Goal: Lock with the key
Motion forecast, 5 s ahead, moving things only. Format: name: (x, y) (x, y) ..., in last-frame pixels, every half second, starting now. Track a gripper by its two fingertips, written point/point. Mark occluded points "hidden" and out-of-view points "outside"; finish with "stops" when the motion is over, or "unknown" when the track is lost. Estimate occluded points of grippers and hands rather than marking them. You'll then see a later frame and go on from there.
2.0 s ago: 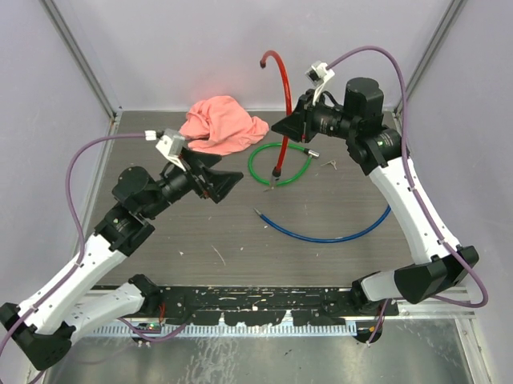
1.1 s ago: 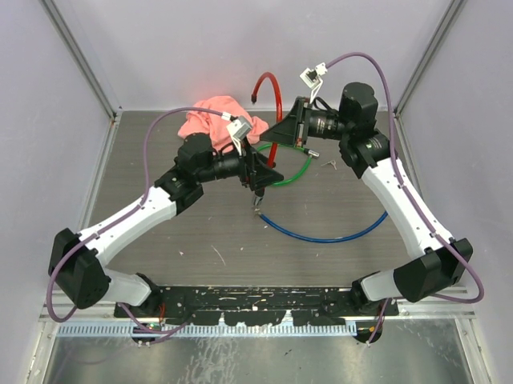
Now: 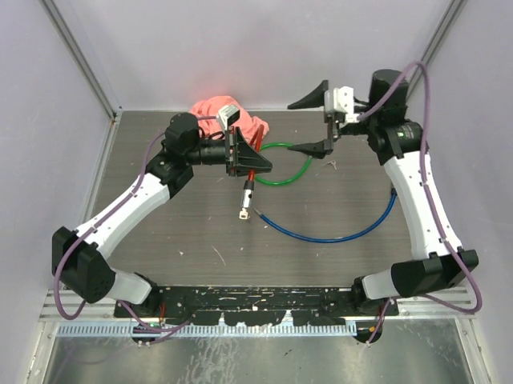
red cable lock with keys: (253, 168) (260, 173) (264, 168) (267, 146) (267, 136) (263, 133) (250, 109) (238, 88) (245, 95) (254, 105) (267, 116)
robot's left gripper: (272, 169)/(272, 167) (283, 182)/(283, 180) (251, 160)/(251, 154) (226, 145)/(237, 172) (265, 102)/(283, 123) (275, 88)/(284, 95) (271, 79)/(273, 81) (261, 83)/(259, 87) (266, 93)/(264, 96) (274, 77)/(274, 81) (300, 83)/(301, 88)
robot's right gripper: (287, 147)/(286, 109) (264, 158)/(261, 141) (269, 154)/(268, 149) (266, 131)/(266, 126) (259, 127)/(260, 124) (255, 132)/(256, 129) (256, 142)/(260, 127) (278, 165)/(281, 137) (275, 210)/(270, 187) (264, 185)/(263, 185) (293, 144)/(285, 163)

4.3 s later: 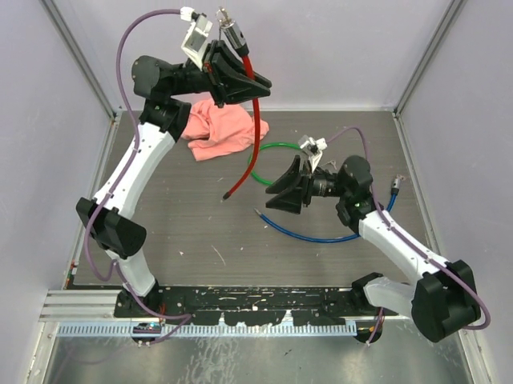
red cable lock with keys: (249, 100) (262, 112) (274, 123) (285, 134) (295, 143) (296, 142) (293, 135) (285, 135) (272, 141) (269, 144) (269, 145)
robot's left gripper: (271, 85)/(270, 88) (289, 75)/(290, 79) (309, 91)/(310, 96) (317, 96)/(318, 101) (329, 111)/(330, 116) (338, 114)/(338, 119) (310, 125)/(312, 130) (283, 140)/(285, 144) (269, 149)/(272, 152) (258, 152)/(260, 154) (247, 160)/(249, 162)
robot's right gripper: (266, 203)/(266, 190) (280, 152)/(275, 167) (294, 148)/(286, 169) (288, 144)/(280, 168) (284, 147)/(277, 172) (281, 146)/(277, 161) (292, 134)/(290, 138) (308, 115)/(307, 118) (306, 107)/(300, 116) (310, 102)/(303, 112) (311, 102)/(309, 105)

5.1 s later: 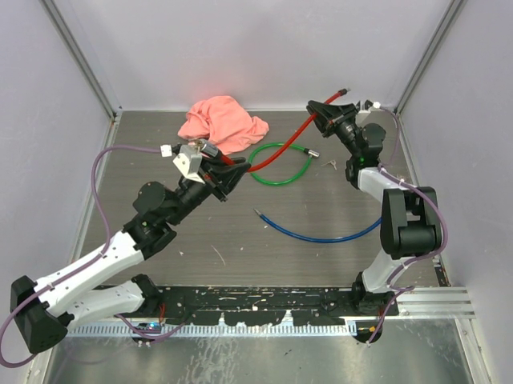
red cable lock with keys: (269, 146) (270, 152) (272, 159) (274, 165) (276, 166) (278, 167) (276, 167) (274, 166) (274, 166) (274, 167) (278, 170)
robot's left gripper: (246, 160)/(249, 162) (240, 155)/(242, 157) (262, 179)/(263, 181) (262, 187)/(261, 190) (262, 193)/(262, 195) stops
robot's right gripper: (310, 103)/(309, 105) (289, 97)/(292, 95) (286, 136)/(288, 131) (300, 139)/(301, 135) (303, 137)/(304, 133) stops

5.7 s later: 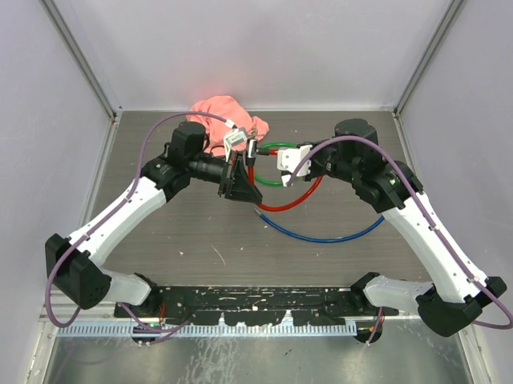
red cable lock with keys: (281, 176) (281, 178) (281, 180) (277, 183) (273, 187) (265, 192) (260, 193) (256, 193) (258, 191) (260, 189) (261, 187)
robot's left gripper: (263, 200)/(263, 201) (263, 201)/(264, 202) (266, 197)/(268, 199) (267, 196)/(268, 198) (267, 196)/(269, 199) (266, 200)/(267, 203) (265, 198)/(267, 202) (263, 191)/(267, 196) (268, 183)/(271, 188) (269, 183)/(275, 189) (269, 178)/(275, 185)
robot's right gripper: (302, 150)/(302, 145) (302, 159)/(303, 154) (300, 160)/(300, 155) (295, 164)/(295, 159) (292, 173)/(292, 168) (286, 193)/(287, 189) (278, 192)/(279, 187) (276, 194)/(277, 189) (276, 195)/(277, 191) (279, 194)/(280, 190) (280, 197)/(281, 193)

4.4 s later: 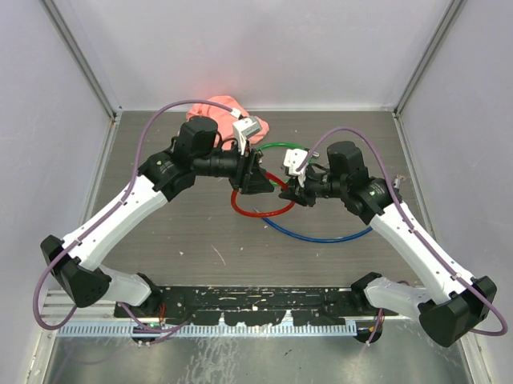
red cable lock with keys: (260, 189) (261, 187) (263, 186) (264, 190) (266, 194) (266, 196) (267, 196) (267, 198) (266, 197) stops
robot's left gripper: (270, 183)/(275, 189) (269, 179)/(275, 186) (273, 173)/(279, 180) (276, 177)/(280, 182) (275, 184)/(278, 189) (277, 179)/(281, 183) (272, 174)/(279, 181) (275, 178)/(282, 186) (271, 173)/(279, 181) (267, 170)/(276, 177) (269, 171)/(276, 177)

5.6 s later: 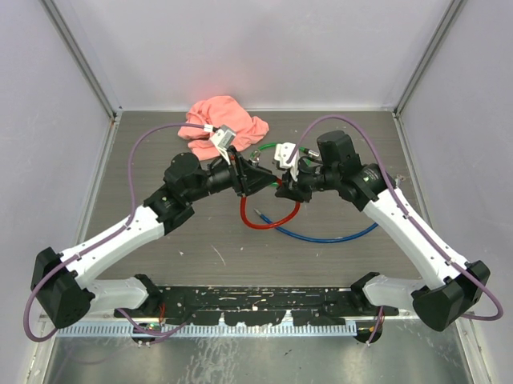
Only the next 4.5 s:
red cable lock with keys: (266, 196) (265, 202) (259, 207) (251, 217) (240, 220) (248, 224) (252, 228) stops
robot's left gripper: (273, 174)/(277, 177) (271, 181)/(274, 184) (265, 183)/(268, 187) (265, 200)/(266, 205) (255, 204)/(257, 211) (253, 203)/(255, 210) (253, 203)/(255, 210) (254, 203)/(256, 210) (256, 210)/(258, 217) (265, 215)/(265, 222)
robot's right gripper: (275, 194)/(276, 190) (268, 195)/(270, 178) (283, 202)/(283, 176) (293, 197)/(284, 162) (276, 175)/(276, 166) (256, 188)/(258, 185) (252, 189)/(254, 187) (266, 183)/(269, 177) (290, 216)/(283, 185) (269, 210)/(258, 181)

